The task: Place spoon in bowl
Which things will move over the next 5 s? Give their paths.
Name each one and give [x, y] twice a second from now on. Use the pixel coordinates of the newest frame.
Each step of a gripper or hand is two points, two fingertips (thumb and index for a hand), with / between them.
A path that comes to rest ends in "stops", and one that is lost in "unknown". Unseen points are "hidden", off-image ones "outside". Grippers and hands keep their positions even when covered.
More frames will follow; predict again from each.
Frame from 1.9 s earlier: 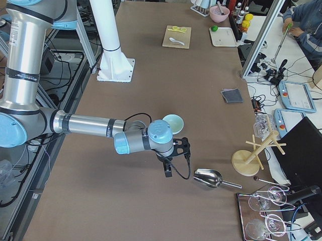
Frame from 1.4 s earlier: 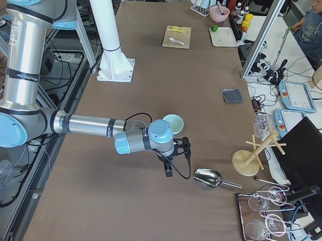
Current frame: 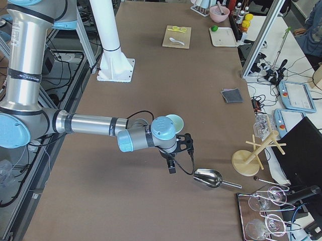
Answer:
light green bowl: [173, 124] hidden hidden hidden hidden [173, 124] [173, 124] [173, 116] [173, 101] [171, 88] [170, 78]
left gripper: [173, 173]/[172, 169] [175, 168]/[174, 164] [177, 162]/[176, 158] [179, 155]/[178, 152] [180, 145]/[179, 142] [180, 139]/[179, 136] [180, 138]/[178, 135] [179, 128]/[177, 125] [178, 111]/[177, 108] [177, 97]/[175, 94] [174, 85]/[173, 83]
right gripper: outside outside outside [181, 14]/[182, 13] [182, 23]/[182, 22] [182, 29]/[183, 27] [183, 29]/[183, 27] [182, 32]/[182, 31] [178, 39]/[178, 38] [177, 43]/[177, 41] [178, 45]/[178, 43]
hand on the left: [296, 31]/[293, 33] [294, 30]/[290, 32] [292, 30]/[288, 31] [291, 29]/[287, 29] [291, 27]/[288, 28] [292, 27]/[289, 28] [292, 28]/[289, 29] [292, 28]/[289, 30] outside outside outside

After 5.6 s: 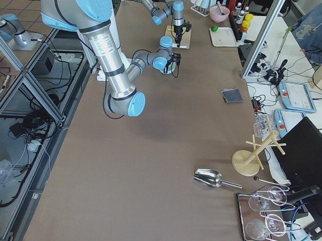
white spoon: [178, 46] hidden hidden [162, 65] stops
left gripper: [171, 72]/[170, 70] [171, 75]/[170, 73] [172, 85]/[171, 83] [174, 95]/[174, 92] [177, 101]/[177, 98] [180, 118]/[180, 115] [183, 152]/[182, 149] [186, 169]/[185, 166] stops
right gripper: [178, 47]/[178, 45] [172, 50]/[172, 48] [167, 56]/[167, 55] [166, 59]/[166, 57] [176, 50]/[176, 48] [182, 45]/[182, 43] outside outside outside outside outside
hand on the right: [301, 50]/[304, 54] [301, 50]/[304, 54] [301, 50]/[304, 54] [301, 50]/[304, 54] [301, 50]/[304, 54] [301, 50]/[304, 54] outside outside [292, 34]/[289, 39] stops

